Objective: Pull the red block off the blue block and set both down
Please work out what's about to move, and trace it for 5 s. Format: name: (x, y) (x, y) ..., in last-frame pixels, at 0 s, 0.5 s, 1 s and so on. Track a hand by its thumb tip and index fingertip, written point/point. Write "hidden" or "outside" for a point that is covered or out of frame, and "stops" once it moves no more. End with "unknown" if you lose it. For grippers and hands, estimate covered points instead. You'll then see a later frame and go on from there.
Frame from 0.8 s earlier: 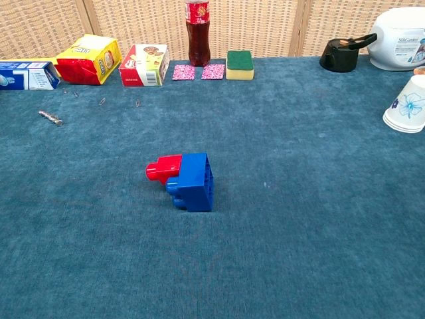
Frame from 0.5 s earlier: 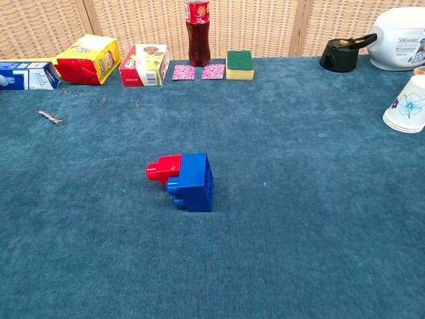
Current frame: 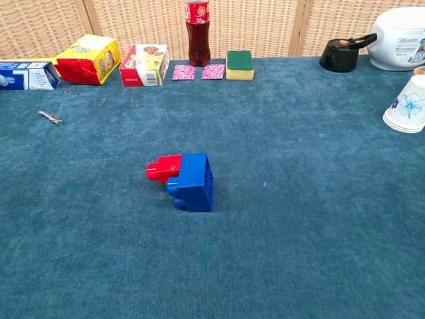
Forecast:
red block: (165, 169) (165, 169) (165, 169) (165, 169) (165, 169) (165, 169) (165, 162) (170, 150) (186, 131) (203, 111) (217, 96)
blue block: (193, 182) (193, 182) (193, 182) (193, 182) (193, 182) (193, 182) (192, 176) (197, 164) (214, 147) (231, 128) (246, 114)
left robot hand: outside outside outside outside outside outside outside outside (1, 133)/(27, 82) (104, 133)/(127, 84) (174, 123)/(199, 75)
right robot hand: outside outside outside (275, 209)/(228, 124) (233, 212)/(195, 134) (214, 208)/(185, 139) (206, 197)/(188, 142) (206, 181)/(195, 136) (225, 164)/(214, 117) (243, 144)/(233, 97) (259, 130)/(248, 82)

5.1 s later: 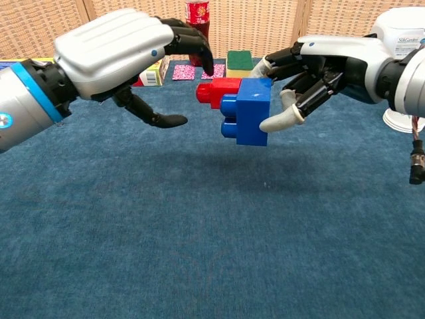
red block: (220, 93) (229, 88) (234, 83) (238, 80) (227, 75) (180, 66) (102, 91) (92, 125) (138, 156) (148, 160) (147, 158)
blue block: (249, 112) (258, 107) (264, 103) (269, 101) (271, 96) (276, 90) (276, 127) (289, 150) (305, 158) stops
left robot hand: (185, 120)/(211, 73) (211, 116)/(236, 69) (222, 106)/(254, 63) (233, 99)/(258, 63) (227, 93)/(244, 63) (182, 84)/(195, 54) (105, 108)/(119, 81) (95, 139)/(107, 116) (114, 161)/(148, 117) (79, 138)/(117, 72) (50, 119)/(86, 40)
right robot hand: (262, 127)/(251, 79) (272, 121)/(260, 74) (278, 117)/(266, 71) (283, 115)/(270, 69) (287, 109)/(275, 64) (292, 100)/(281, 60) (291, 136)/(278, 100) (305, 159)/(289, 125) (310, 140)/(285, 96) (326, 106)/(306, 67) (337, 86)/(322, 52)

